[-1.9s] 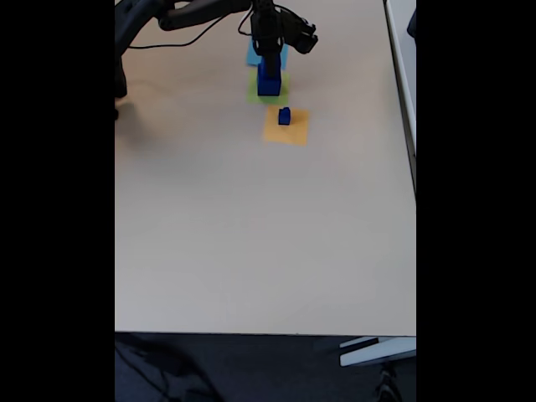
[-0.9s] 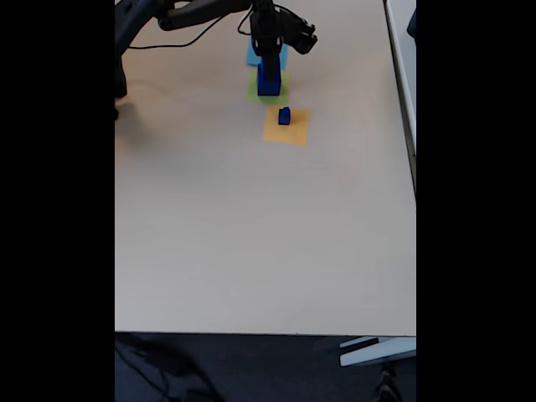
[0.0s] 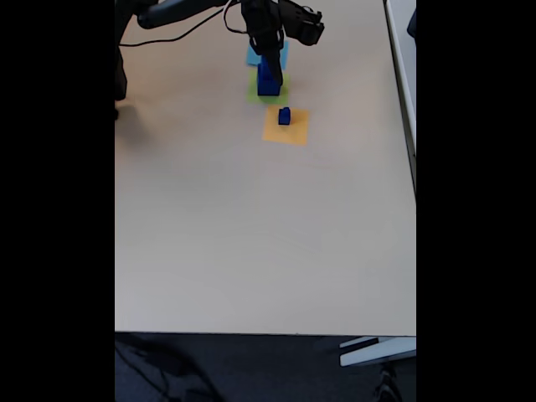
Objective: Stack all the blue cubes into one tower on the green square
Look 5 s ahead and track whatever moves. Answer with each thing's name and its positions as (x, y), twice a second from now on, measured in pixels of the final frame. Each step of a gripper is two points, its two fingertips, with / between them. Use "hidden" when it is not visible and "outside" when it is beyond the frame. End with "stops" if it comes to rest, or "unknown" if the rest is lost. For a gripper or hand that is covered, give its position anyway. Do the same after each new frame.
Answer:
gripper: (280, 62)/(282, 85) (289, 88)/(290, 111) (289, 91)/(291, 112) (288, 97)/(290, 116) (290, 102)/(292, 122) (289, 105)/(291, 123) (289, 106)/(290, 118) (288, 106)/(289, 113) (288, 106)/(288, 108) (285, 106)/(286, 108) (268, 54)/(268, 56)

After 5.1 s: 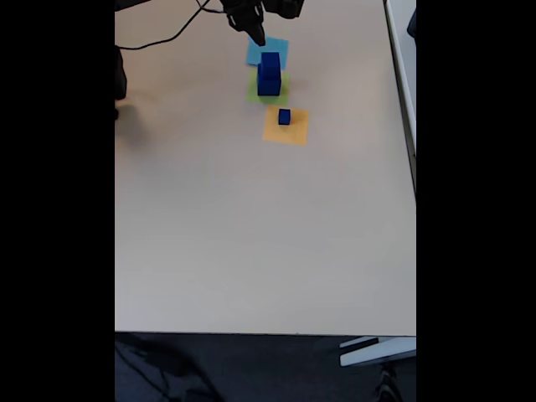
gripper: (265, 40)/(265, 42) (259, 19)/(259, 21) (267, 37)/(266, 39) (271, 48)/(271, 49) (272, 48)/(271, 53) (271, 43)/(271, 51) outside/(267, 10) (281, 47)/(283, 68) (289, 95)/(291, 115) (291, 100)/(293, 119) (294, 101)/(297, 119)

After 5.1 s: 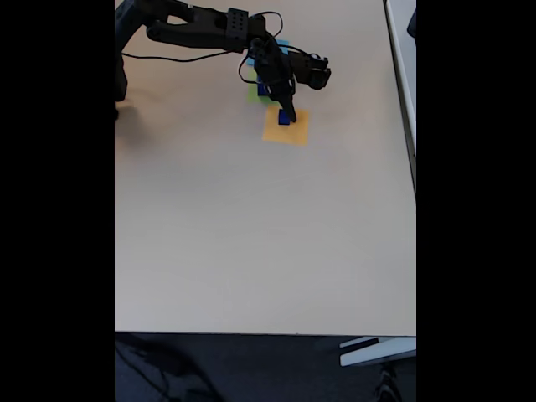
small blue cube: (285, 117) (285, 117) (285, 114) (284, 107) (282, 93) (280, 73) (277, 53) (274, 46) (273, 48) (274, 53) (274, 54)
gripper: (293, 102)/(296, 119) (284, 111)/(286, 128) (283, 112)/(284, 118) (283, 113)/(284, 119) (282, 85)/(283, 91) (275, 55)/(276, 61) (277, 47)/(278, 53) (273, 49)/(273, 55) (273, 49)/(273, 55) stops

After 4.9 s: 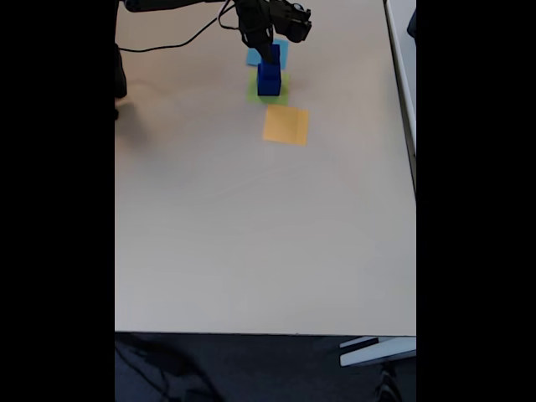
gripper: (273, 53)/(273, 59) (273, 55)/(273, 61) (273, 55)/(273, 61) (273, 54)/(273, 62) (274, 45)/(274, 55) (273, 46)/(273, 55) (273, 46)/(273, 55) (273, 46)/(274, 62) (274, 37)/(275, 52) (280, 36)/(281, 53) (279, 43)/(279, 60)

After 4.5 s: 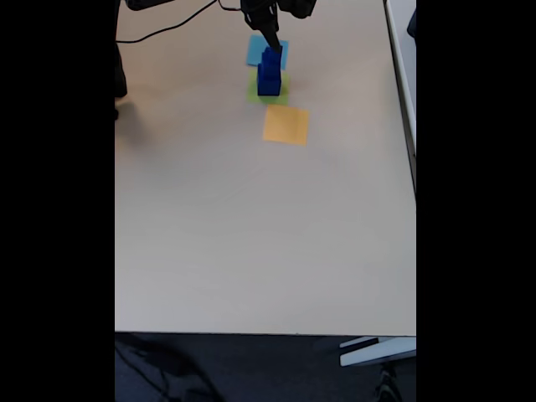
gripper: (280, 34)/(281, 51) (279, 43)/(279, 60) (279, 44)/(280, 61) (279, 46)/(279, 60) (278, 48)/(278, 58) stops

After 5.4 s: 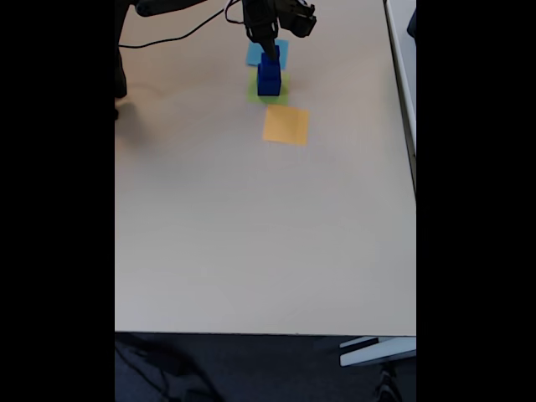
gripper: (275, 50)/(275, 56) (275, 50)/(275, 59) (275, 50)/(275, 57) (274, 50)/(274, 56) (273, 50)/(274, 56) (273, 50)/(274, 61) (274, 30)/(276, 47) (253, 7)/(252, 25) (268, 20)/(262, 36) (270, 38)/(263, 53) (271, 46)/(264, 60)

